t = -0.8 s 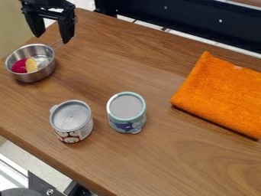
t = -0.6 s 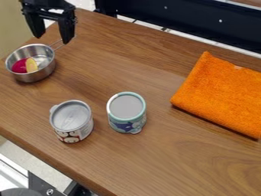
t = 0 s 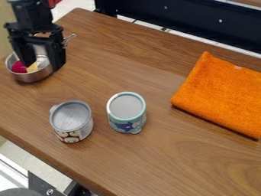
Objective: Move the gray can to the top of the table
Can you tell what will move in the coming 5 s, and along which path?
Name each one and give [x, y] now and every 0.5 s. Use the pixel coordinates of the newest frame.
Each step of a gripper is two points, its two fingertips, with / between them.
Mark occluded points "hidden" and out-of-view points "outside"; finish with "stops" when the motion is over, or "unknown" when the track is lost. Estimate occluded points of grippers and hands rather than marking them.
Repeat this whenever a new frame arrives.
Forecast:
gray can with mushroom label: [72, 121] [72, 121] [72, 121] [72, 121] [73, 116] [74, 108] [74, 96] [76, 85] [89, 76] [105, 66] [123, 57]
black robot gripper: [28, 66]/[56, 70] [32, 99]/[64, 104] [40, 125]/[74, 131] [42, 142]/[78, 145] [43, 133]/[78, 138] [45, 120]/[77, 128] [45, 105]/[74, 115] [49, 92]/[76, 102] [63, 83]/[90, 93] [81, 74]/[107, 83] [100, 68]/[126, 76]

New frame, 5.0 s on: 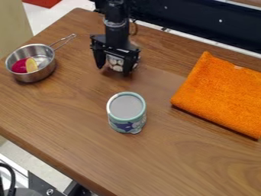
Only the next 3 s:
gray can with mushroom label: [123, 57] [132, 49] [138, 43] [141, 40] stops
black robot gripper: [100, 68]/[126, 76] [110, 63]/[135, 70] [117, 56]/[143, 63] [122, 54]/[147, 61] [119, 59]/[146, 63] [100, 62]/[128, 69] [81, 66]/[110, 74]

